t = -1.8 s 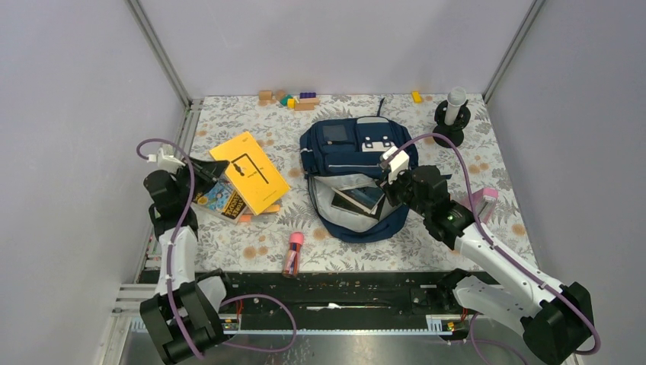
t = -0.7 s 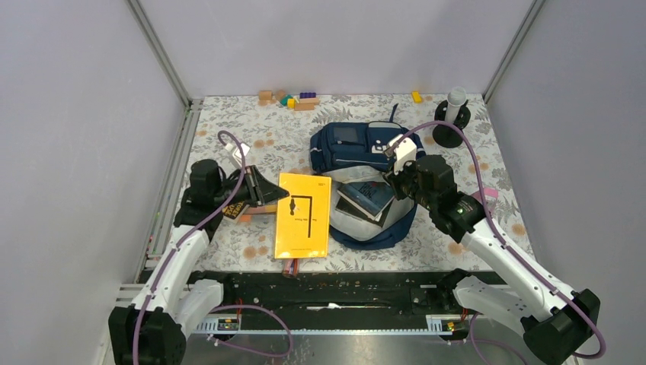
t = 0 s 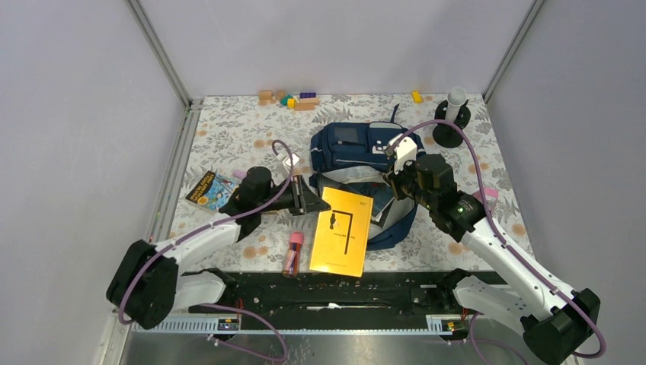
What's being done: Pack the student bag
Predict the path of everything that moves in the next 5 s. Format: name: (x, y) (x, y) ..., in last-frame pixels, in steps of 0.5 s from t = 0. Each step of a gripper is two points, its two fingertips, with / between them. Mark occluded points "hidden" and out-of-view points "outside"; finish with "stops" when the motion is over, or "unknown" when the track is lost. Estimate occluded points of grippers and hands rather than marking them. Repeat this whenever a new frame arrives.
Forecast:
yellow book: (341, 232) (353, 225) (357, 216) (357, 213) (356, 213) (356, 213) (358, 213) (358, 210) (358, 205) (358, 200) (365, 189)
robot's left gripper: (329, 207)/(330, 207) (340, 200)/(342, 199) (346, 182)/(347, 181) (325, 187)/(344, 184) (311, 193)/(332, 192) (313, 234)/(328, 229) (323, 234)/(332, 229) (328, 234)/(333, 231) (332, 230)/(333, 230) (333, 215)/(334, 215) (343, 194)/(343, 193)

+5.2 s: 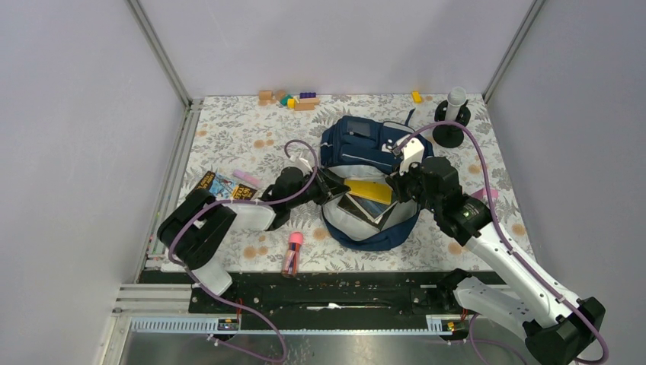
robot's left gripper: (348, 188)/(348, 188) (345, 185)/(353, 182) (327, 179)/(348, 177) (290, 189)/(314, 186) (227, 199)/(241, 179) (219, 216)/(224, 192) (221, 216)/(224, 193) (226, 231)/(228, 207) (228, 227)/(228, 203) (235, 219)/(235, 196) (230, 210)/(230, 199)

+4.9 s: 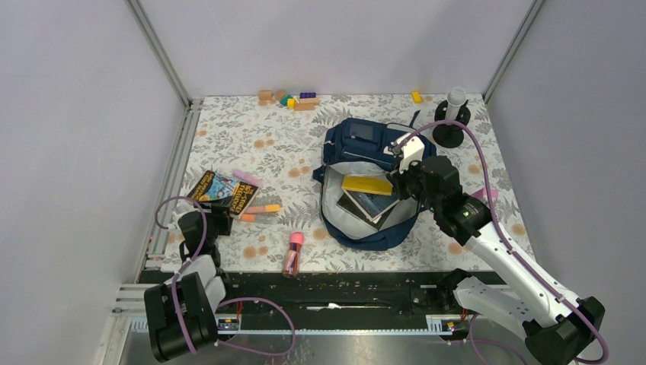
colourful Treehouse paperback: (223, 194) (221, 189) (216, 180) (211, 172) (215, 165) (254, 174) (292, 197) (325, 209) (354, 211) (369, 198) (370, 187)
robot's left gripper: (231, 212)/(231, 197) (228, 203)/(228, 199) (226, 202)/(227, 200) (219, 196)/(221, 194) (219, 183)/(221, 182) (255, 186)/(258, 186) (279, 207)/(281, 207) (305, 237)/(307, 237) (340, 227)/(341, 226) (354, 203)/(355, 202) (357, 189)/(359, 188)

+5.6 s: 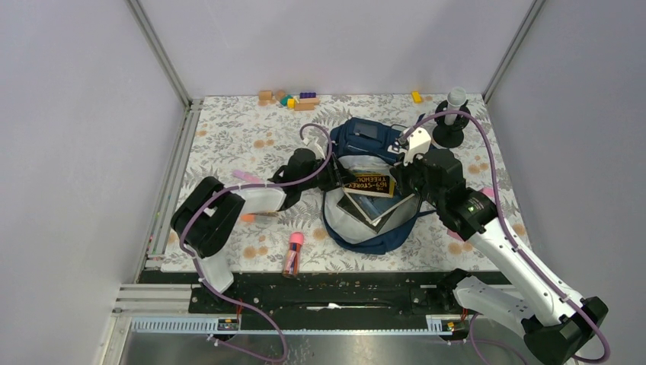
colourful Treehouse paperback: (370, 175) (370, 175) (367, 175) hidden hidden hidden hidden hidden (350, 165) stops
navy blue backpack: (376, 186) (376, 186) (376, 185) (376, 185) (376, 185) (367, 181) (351, 173) (344, 169) (347, 166) stops
robot's left gripper: (349, 181)/(356, 178) (325, 184)/(346, 180) (305, 171)/(328, 164) (316, 159)/(336, 149) (331, 155)/(338, 151) (319, 156)/(319, 156) (293, 162)/(293, 162) (286, 175)/(303, 170) (286, 189)/(303, 188) (302, 179)/(315, 181) (308, 176)/(315, 177)
robot's right gripper: (393, 169)/(393, 169) (392, 170)/(392, 170) (390, 182)/(390, 182) (386, 199)/(386, 199) (384, 203)/(384, 203) (385, 200)/(385, 200) (376, 174)/(376, 174) (382, 171)/(382, 171) (389, 157)/(389, 157) (392, 149)/(392, 149) (392, 149)/(392, 149)

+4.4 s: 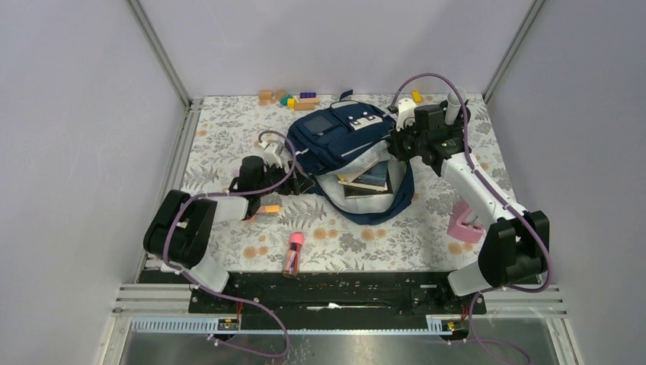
navy blue backpack: (351, 162) (351, 162) (351, 162) (353, 163) (355, 164) (357, 166) (357, 170) stops
robot's left gripper: (300, 181)/(314, 182) (308, 177)/(315, 178) (313, 176)/(315, 176) (313, 177)/(314, 177) (315, 185)/(316, 185) (321, 195)/(322, 195) (329, 211)/(330, 211) (338, 220)/(339, 220) stops
robot's right gripper: (392, 149)/(392, 149) (392, 149)/(392, 149) (392, 149)/(392, 149) (392, 149)/(392, 149) (393, 157)/(393, 157) (393, 166)/(393, 166) (395, 166)/(395, 166) (403, 181)/(423, 178) (369, 217)/(384, 205) (365, 230)/(378, 213) (372, 223)/(375, 217)

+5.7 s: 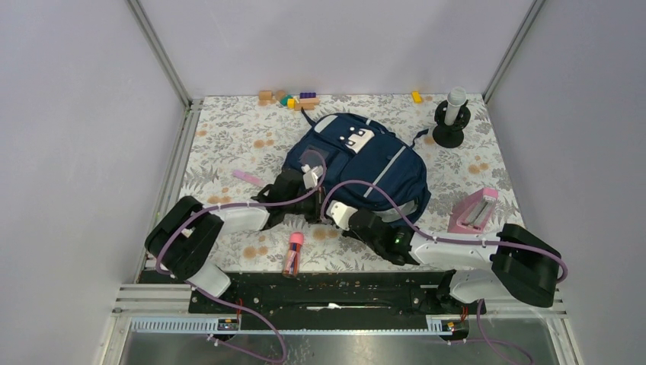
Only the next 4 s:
navy blue backpack: (357, 169) (354, 168) (354, 169) (353, 171) (353, 171) (353, 171) (352, 171) (348, 171) (343, 169)
robot's left gripper: (342, 222)/(343, 222) (350, 224)/(350, 224) (346, 221)/(347, 221) (342, 223)/(342, 223) (341, 224)/(342, 223) (341, 223)/(342, 223) (341, 223)/(341, 223) (344, 225)/(344, 224) (355, 228)/(356, 228)
robot's right gripper: (357, 218)/(357, 218) (350, 216)/(350, 216) (354, 209)/(377, 191) (403, 195)/(430, 200) (399, 190)/(421, 199) (397, 198)/(415, 208) (394, 208)/(394, 208) (381, 211)/(381, 211) (371, 208)/(371, 208)

